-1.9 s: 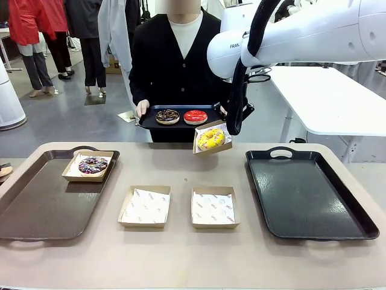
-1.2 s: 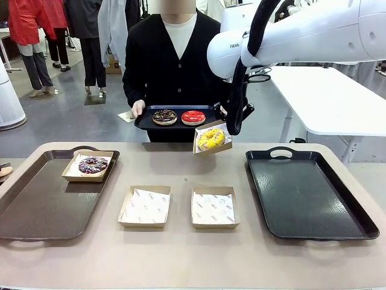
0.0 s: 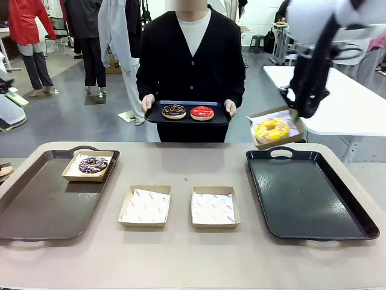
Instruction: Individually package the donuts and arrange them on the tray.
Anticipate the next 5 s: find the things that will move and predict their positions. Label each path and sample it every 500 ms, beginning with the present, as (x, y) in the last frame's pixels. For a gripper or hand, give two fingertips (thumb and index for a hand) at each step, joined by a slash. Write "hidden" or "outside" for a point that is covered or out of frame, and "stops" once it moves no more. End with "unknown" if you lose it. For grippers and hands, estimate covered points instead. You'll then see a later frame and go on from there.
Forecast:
yellow sprinkled donut: (271, 130) (294, 153) (284, 157) (279, 161) (280, 160) (280, 160) (280, 160) (279, 161) (276, 164) (270, 169) (269, 170)
paper-lined cardboard box: (276, 127) (298, 150) (288, 154) (283, 158) (283, 157) (283, 157) (283, 157) (282, 158) (279, 161) (273, 166) (272, 167)
robot's left gripper: (27, 108)/(12, 130) (81, 138)/(56, 149) (109, 159)/(83, 164) (129, 177)/(102, 178) (137, 183)/(110, 184) (138, 187)/(112, 188) (139, 187)/(112, 188) (139, 187)/(112, 188) (142, 194)/(115, 194) (143, 196)/(115, 197) (143, 199)/(116, 201)
robot's right gripper: (297, 120)/(296, 120) (317, 143)/(317, 143) (304, 147)/(304, 147) (300, 151)/(300, 151) (300, 150)/(300, 150) (300, 150)/(300, 150) (300, 150)/(300, 150) (300, 150)/(300, 150) (296, 154)/(296, 154) (290, 160)/(290, 160) (289, 161)/(289, 161)

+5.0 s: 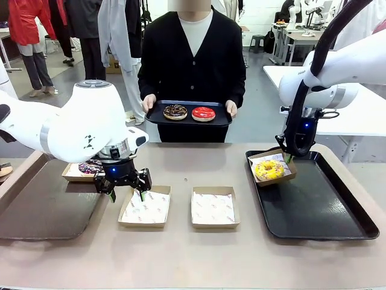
paper-lined cardboard box: (145, 207) (145, 207) (145, 207) (146, 206) (147, 204) (149, 181) (151, 152) (151, 141) (149, 142) stops
chocolate sprinkled donut: (175, 112) (175, 112) (175, 112) (175, 112) (175, 111) (175, 110) (175, 109) (175, 107) (174, 107) (174, 106) (167, 101)
hand on the left: (150, 108)/(147, 112) (150, 108)/(147, 112) (150, 108)/(147, 112) (150, 107)/(147, 112) (151, 107)/(148, 112) (151, 105)/(147, 111) (149, 102)/(145, 107) (163, 92)/(159, 98) (170, 94)/(174, 98) (166, 106)/(182, 104) (155, 103)/(178, 98)
robot's left gripper: (143, 199)/(116, 201) (142, 202)/(115, 203) (132, 205)/(127, 205) (131, 205)/(126, 205) (129, 203)/(128, 203) (130, 178)/(130, 178) (130, 143)/(129, 143) (132, 136)/(131, 136) (128, 138)/(128, 138) stops
robot's right gripper: (289, 161)/(289, 161) (289, 162)/(288, 162) (299, 160)/(279, 158) (299, 160)/(279, 158) (306, 157)/(281, 154) (331, 143)/(309, 133) (376, 151)/(366, 129) (368, 162)/(366, 139) stops

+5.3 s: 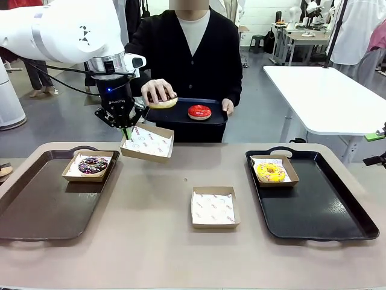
paper-lined cardboard box: (148, 143) (148, 144) (148, 144) (148, 144) (148, 144) (145, 142) (110, 137) (75, 144) (54, 161) (50, 164) (49, 167)
chocolate sprinkled donut: (162, 101) (155, 133) (151, 144) (153, 144) (153, 144) (150, 141) (117, 137) (83, 144) (64, 160) (60, 164) (59, 167)
red glazed donut: (200, 112) (202, 114) (203, 116) (200, 118) (192, 118) (193, 118) (198, 117) (204, 115) (208, 113) stops
small black serving tray: (185, 111) (188, 113) (189, 115) (186, 117) (178, 118) (179, 118) (184, 117) (189, 115) (193, 112) stops
hand on the left: (148, 104)/(174, 97) (139, 134)/(175, 129) (134, 134)/(163, 135) (139, 108)/(134, 117) (140, 108)/(133, 117) (140, 110)/(133, 116) (144, 110)/(139, 114) (149, 108)/(146, 112) (154, 106)/(150, 110) stops
hand on the right: (224, 111)/(229, 116) (226, 111)/(230, 116) (226, 112)/(231, 118) (223, 116)/(228, 120) (217, 116)/(221, 120) (218, 116)/(222, 120) (224, 115)/(229, 120) (230, 114)/(234, 119) (233, 112)/(238, 117) stops
robot's left gripper: (129, 138)/(128, 138) (129, 138)/(128, 138) (129, 138)/(128, 138) (129, 138)/(128, 138) (129, 138)/(128, 138) (129, 138)/(128, 138) (94, 124)/(93, 124) (50, 146)/(50, 146) (32, 161)/(32, 161) stops
robot's right gripper: (366, 162)/(366, 139) (366, 162)/(366, 139) (366, 162)/(366, 139) (366, 162)/(366, 139) (366, 162)/(366, 139) (365, 160)/(365, 138) (358, 123)/(350, 101) (305, 128)/(282, 115) (272, 150)/(246, 143) (273, 150)/(247, 144) (272, 153)/(246, 147)

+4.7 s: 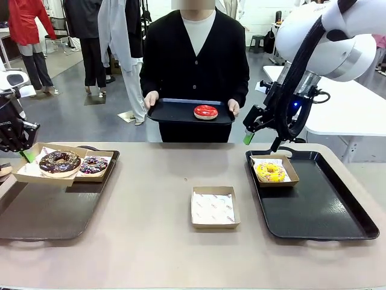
paper-lined cardboard box: (51, 164) (49, 169) (46, 175) (45, 177) (47, 179) (53, 186) (58, 190) (59, 192) (59, 195) (59, 199) (59, 202)
paper-lined cardboard box: (215, 207) (215, 207) (215, 207) (215, 207) (215, 207) (215, 207) (215, 207) (215, 207) (214, 207) (214, 206) (214, 198)
chocolate sprinkled donut: (60, 164) (58, 170) (55, 175) (53, 178) (55, 180) (62, 187) (66, 190) (67, 192) (67, 195) (66, 198) (66, 200)
robot's left gripper: (32, 161)/(31, 162) (28, 162)/(27, 162) (26, 173)/(25, 173) (26, 173)/(25, 173) (28, 174)/(27, 174) (35, 183)/(35, 183) (40, 185)/(40, 185) (41, 187)/(41, 187) (54, 188)/(31, 190) (56, 188)/(29, 190) (59, 186)/(31, 189)
robot's right gripper: (273, 150)/(247, 144) (266, 164)/(238, 161) (252, 179)/(224, 175) (253, 179)/(224, 175) (253, 183)/(224, 179) (252, 200)/(222, 195) (250, 204)/(221, 199) (245, 205)/(226, 202) (241, 205)/(229, 203) (235, 205)/(234, 204) (234, 201)/(233, 201)

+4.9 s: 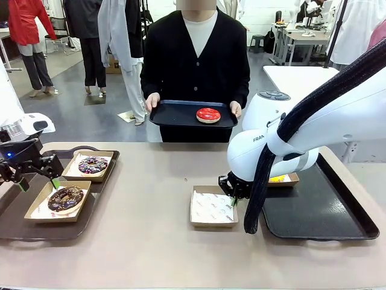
paper-lined cardboard box: (213, 206) (217, 167) (216, 148) (213, 134) (211, 128) stops
red glazed donut: (208, 115) (208, 115) (207, 114) (205, 112) (205, 112) (205, 110) (202, 101) (207, 111) (212, 126) (211, 129) (212, 130)
small black serving tray: (194, 114) (193, 114) (192, 113) (191, 112) (190, 111) (190, 112) (190, 113) (191, 114) (190, 114) (187, 114) (181, 114)
hand on the left: (154, 107)/(151, 112) (154, 106)/(150, 112) (156, 100)/(151, 108) (157, 92)/(152, 102) (181, 100)/(188, 100) (197, 111)/(214, 103) (192, 105)/(213, 95) (194, 117)/(218, 104) (192, 127)/(217, 113) (173, 121)/(190, 112) (148, 113)/(150, 114)
hand on the right: (233, 113)/(238, 118) (233, 112)/(237, 117) outside outside outside outside outside outside outside outside (218, 112)/(222, 117)
robot's left gripper: (58, 187)/(29, 190) (47, 158)/(25, 173) outside outside stops
robot's right gripper: (234, 204)/(234, 204) (238, 168)/(238, 168) (242, 128)/(241, 128) (233, 123)/(233, 123) stops

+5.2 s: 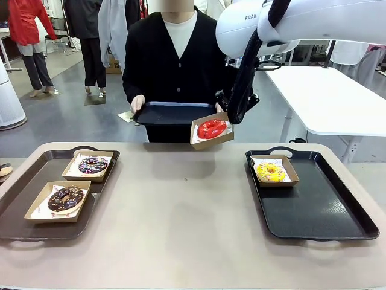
paper-lined cardboard box: (212, 130) (237, 152) (263, 173) (288, 194) (286, 192) (284, 191) (286, 194) (291, 199) (293, 203) (294, 205) (294, 208)
red glazed donut: (212, 130) (235, 151) (258, 173) (281, 194) (279, 193) (277, 191) (279, 194) (284, 200) (287, 203) (288, 205) (289, 207)
small black serving tray: (179, 114) (181, 114) (183, 113) (185, 112) (212, 107) (240, 102) (266, 101) (289, 102) (305, 103) (315, 104) (325, 105)
hand on the left: (138, 109)/(134, 114) (140, 109)/(137, 114) (142, 108)/(139, 113) (144, 108)/(141, 112) (177, 108)/(174, 112) (210, 108)/(207, 111) (249, 109)/(244, 112) (290, 111)/(285, 115) outside outside outside
hand on the right: (218, 112)/(222, 117) (220, 111)/(224, 116) (222, 110)/(226, 116) (224, 109)/(228, 115) (241, 102)/(245, 105) (257, 94)/(263, 95) (267, 89)/(273, 89) (271, 86)/(279, 85) (280, 87)/(288, 86) (293, 91)/(299, 89) (306, 94)/(310, 92)
robot's right gripper: (233, 123)/(233, 123) (276, 141)/(275, 141) (304, 170)/(303, 170) (308, 184)/(308, 184) (309, 182)/(308, 182) (305, 181)/(305, 181) (303, 184)/(302, 184) (312, 191)/(312, 191) (314, 194)/(313, 194) (327, 193)/(303, 193) (330, 192)/(301, 192)

